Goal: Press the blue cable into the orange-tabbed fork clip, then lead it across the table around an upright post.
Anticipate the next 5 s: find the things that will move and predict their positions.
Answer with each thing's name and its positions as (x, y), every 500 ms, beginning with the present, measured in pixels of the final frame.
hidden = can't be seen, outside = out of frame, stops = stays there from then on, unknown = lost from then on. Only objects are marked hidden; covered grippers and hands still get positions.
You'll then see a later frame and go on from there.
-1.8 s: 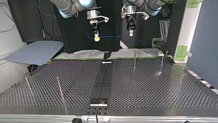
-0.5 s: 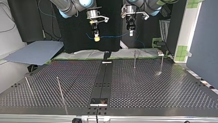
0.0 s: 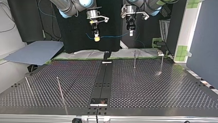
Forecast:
blue cable: (120, 36) (120, 36) (120, 36) (120, 36) (120, 36) (120, 35) (119, 34) (119, 33) (119, 33) (119, 38) (123, 44)
robot's right gripper: (97, 39) (98, 39) (97, 39) (98, 39) (98, 39) (97, 39) (97, 39) (94, 35) (93, 35) (95, 43) (103, 45)

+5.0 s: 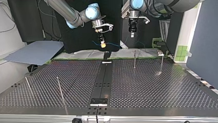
blue cable: (124, 45) (125, 46) (127, 48) (128, 49) (129, 51) (128, 52) (128, 52) (127, 54) stops
robot's left gripper: (132, 37) (136, 39) (140, 45) (145, 52) (145, 54) (144, 53) (143, 56) (143, 60) (144, 61) (146, 60) (144, 52)
robot's right gripper: (104, 45) (105, 47) (105, 49) (105, 50) (105, 54) (105, 55) (104, 56) (102, 60) (100, 62) stops

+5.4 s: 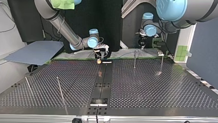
robot's left gripper: (142, 48) (137, 44) (136, 48) (138, 48) (138, 47) (139, 47) (136, 46) (133, 46) (130, 51) (130, 53) (129, 55)

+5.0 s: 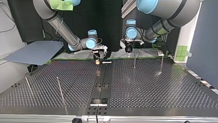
blue cable: (123, 55) (123, 55) (123, 55) (123, 55) (122, 56) (120, 58) (117, 61) (116, 65) (114, 68) (112, 73) (108, 78)
robot's left gripper: (129, 55) (129, 57) (129, 57) (129, 57) (128, 57) (124, 59) (122, 62) (120, 66) (118, 70) (119, 73) (116, 78)
robot's right gripper: (98, 62) (98, 62) (98, 62) (98, 62) (98, 61) (96, 64) (96, 67) (94, 70) (91, 75) (88, 81) (80, 88)

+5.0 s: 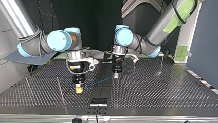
blue cable: (108, 78) (102, 84) (94, 91) (87, 96) (79, 96) (72, 95) (68, 92) (70, 90) (72, 87) (72, 86) (70, 87)
robot's left gripper: (116, 78) (110, 84) (102, 92) (95, 101) (89, 98) (83, 96) (81, 91) (82, 92) (83, 86) (82, 85) (82, 83)
robot's right gripper: (80, 88) (67, 93) (60, 94) (53, 95) (45, 95) (37, 96) (32, 93) (36, 89) (45, 83) (49, 78) (51, 73)

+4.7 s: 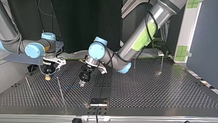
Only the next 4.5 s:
blue cable: (72, 86) (69, 87) (65, 86) (60, 82) (58, 75) (58, 74) (57, 72) (56, 70) stops
robot's left gripper: (82, 85) (82, 82) (81, 80) (81, 80) (81, 80) (82, 80) stops
robot's right gripper: (49, 77) (50, 71) (52, 66) (57, 58) (62, 48) (61, 47) (58, 44) (60, 40) (61, 37) (56, 39)

